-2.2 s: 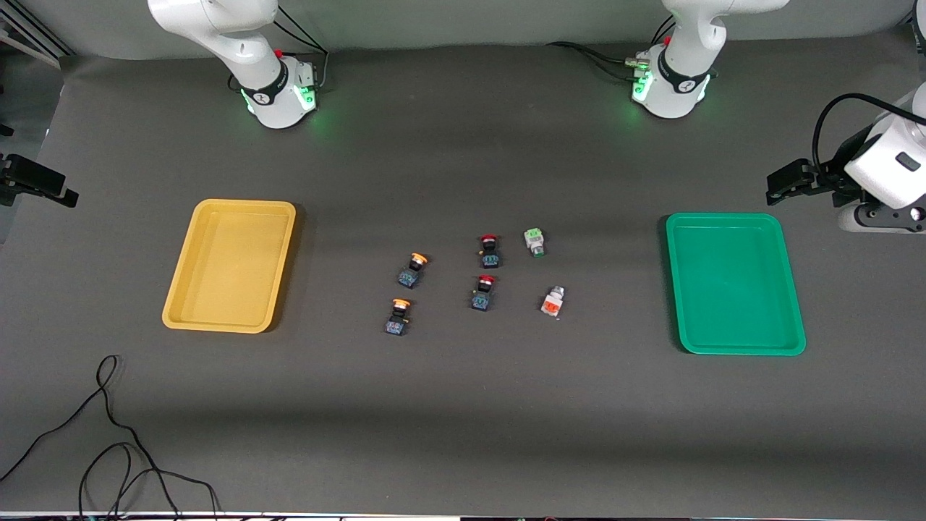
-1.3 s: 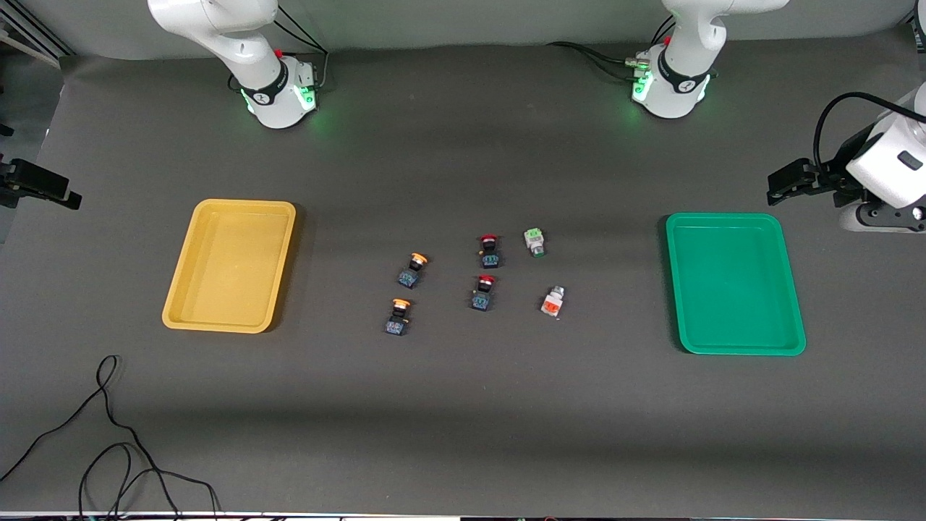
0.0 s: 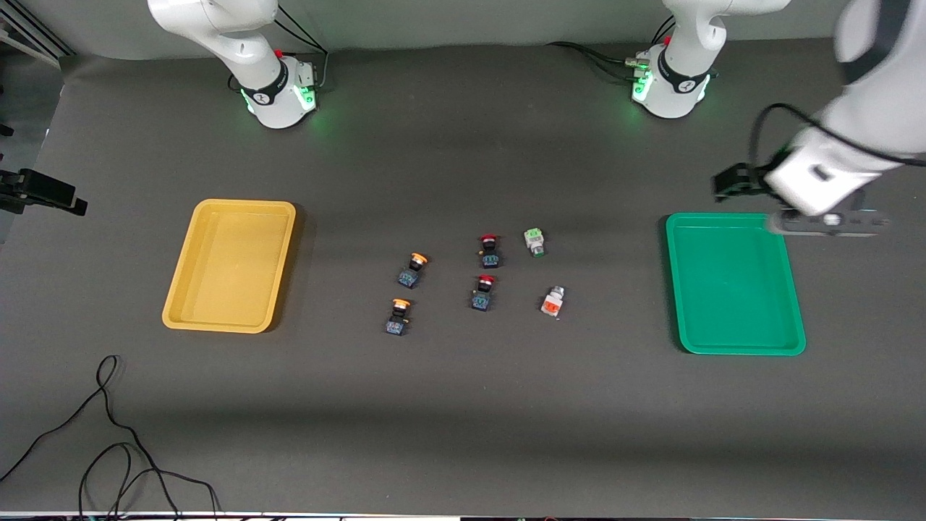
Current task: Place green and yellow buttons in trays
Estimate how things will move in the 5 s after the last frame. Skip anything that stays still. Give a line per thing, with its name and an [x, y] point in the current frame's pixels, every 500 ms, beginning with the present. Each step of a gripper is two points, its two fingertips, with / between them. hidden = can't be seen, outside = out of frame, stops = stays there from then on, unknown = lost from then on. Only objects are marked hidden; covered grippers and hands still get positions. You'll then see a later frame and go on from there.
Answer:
white button with green top: [534, 242] [534, 242] [534, 242] hidden hidden hidden hidden hidden hidden hidden [703, 285]
black button with yellow cap: [398, 317] [398, 317] [398, 317] [398, 317] [398, 317] [398, 317] [398, 317] [398, 317] [365, 310] [309, 298] [253, 286]
robot's left gripper: [721, 197]/[779, 198] [610, 188]/[663, 186] [529, 179]/[577, 172] [522, 210]/[564, 204] [521, 241]/[557, 235] [524, 247]/[554, 242] [530, 249]/[545, 246] [563, 248]/[580, 243] [699, 248]/[718, 244] [740, 275]/[758, 275] [696, 286]/[714, 287]
robot's right gripper: [26, 208]/[83, 210] [36, 191]/[92, 194] [59, 191]/[112, 193] [136, 226]/[188, 229] [227, 266]/[273, 275] [307, 303]/[346, 314] [351, 316]/[388, 325] [370, 322]/[407, 328] [385, 328]/[403, 332] [368, 323]/[385, 327] [253, 301]/[272, 301]

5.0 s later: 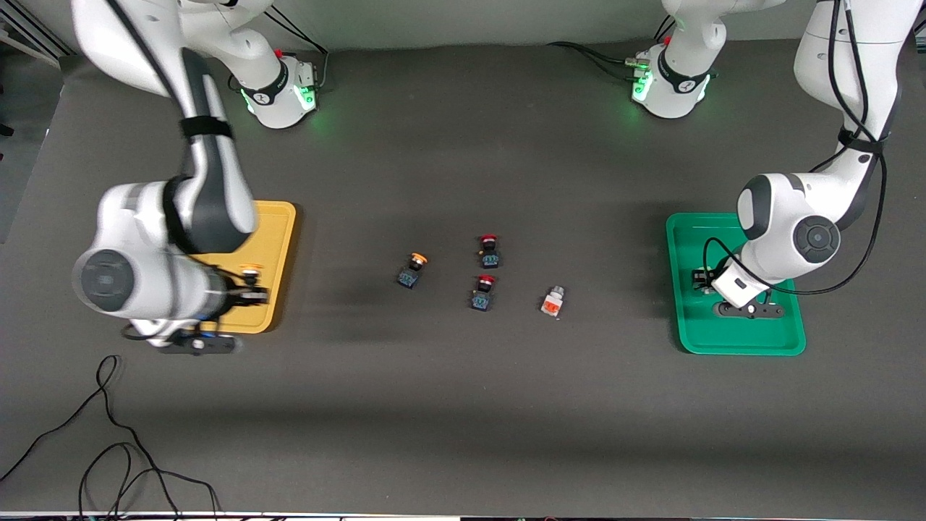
white button with orange top: [553, 301] [553, 301] [553, 301] [553, 301] hidden [553, 301] hidden hidden [622, 288] [729, 277] [776, 279]
black button with yellow cap: [247, 285] [223, 281] [240, 278] [248, 279] hidden [249, 279] stops
black button with yellow cap: [412, 271] [412, 271] [412, 271] [412, 271] [412, 271] [412, 271] [412, 271] [412, 271] [412, 271] [365, 268] [250, 259]
robot's left gripper: [696, 286]/[714, 287] [724, 281]/[768, 282] [727, 273]/[778, 273] [586, 271]/[635, 268] [534, 279]/[577, 283] [530, 287]/[567, 292] [536, 296]/[569, 300] [544, 301]/[562, 303] [584, 293]/[604, 291] [724, 268]/[746, 265] [785, 274]/[805, 273]
robot's right gripper: [242, 300]/[262, 300] [214, 292]/[231, 291] [232, 287]/[250, 287] [222, 287]/[257, 286] [230, 287]/[270, 289] [324, 276]/[364, 286] [383, 286]/[418, 297] [390, 276]/[424, 286] [399, 275]/[423, 281] [375, 284]/[392, 286] [235, 267]/[253, 266]

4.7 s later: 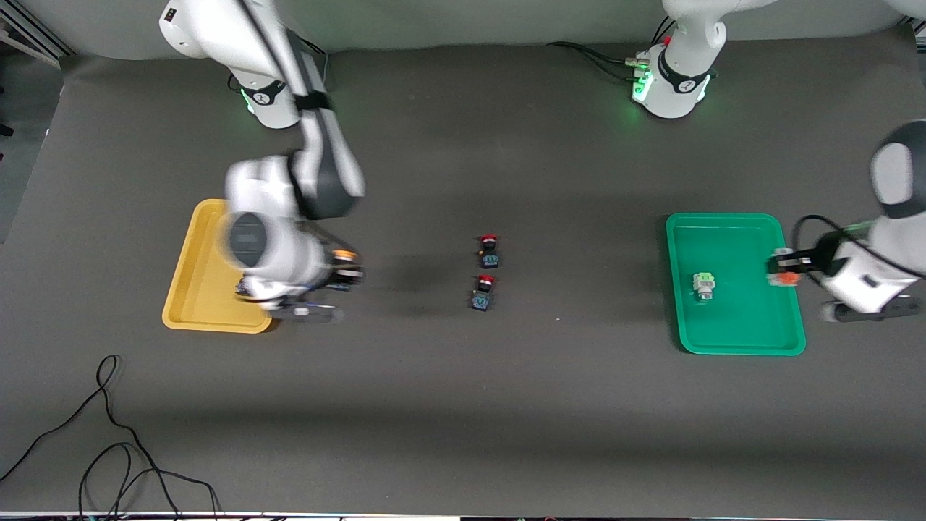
white button with orange top: [784, 272] [772, 283] [750, 282] stops
black button with yellow cap: [342, 266] [201, 255] [171, 268] [196, 278] [204, 281] [212, 284] stops
robot's left gripper: [770, 267]/[791, 265] [763, 281]/[782, 280] [740, 280]/[764, 280] [769, 279]/[813, 277] [821, 247]/[874, 246] [801, 215]/[860, 219] [763, 211]/[823, 214] [766, 204]/[826, 207] [771, 202]/[832, 204] stops
robot's right gripper: [332, 279]/[350, 280] [198, 265]/[217, 263] [164, 278]/[181, 274] [194, 287]/[209, 283] [205, 293]/[221, 288] [189, 297]/[224, 288] [158, 291]/[197, 283] [83, 258]/[131, 250] [18, 220]/[75, 212] [49, 219]/[104, 215] [52, 220]/[107, 216]

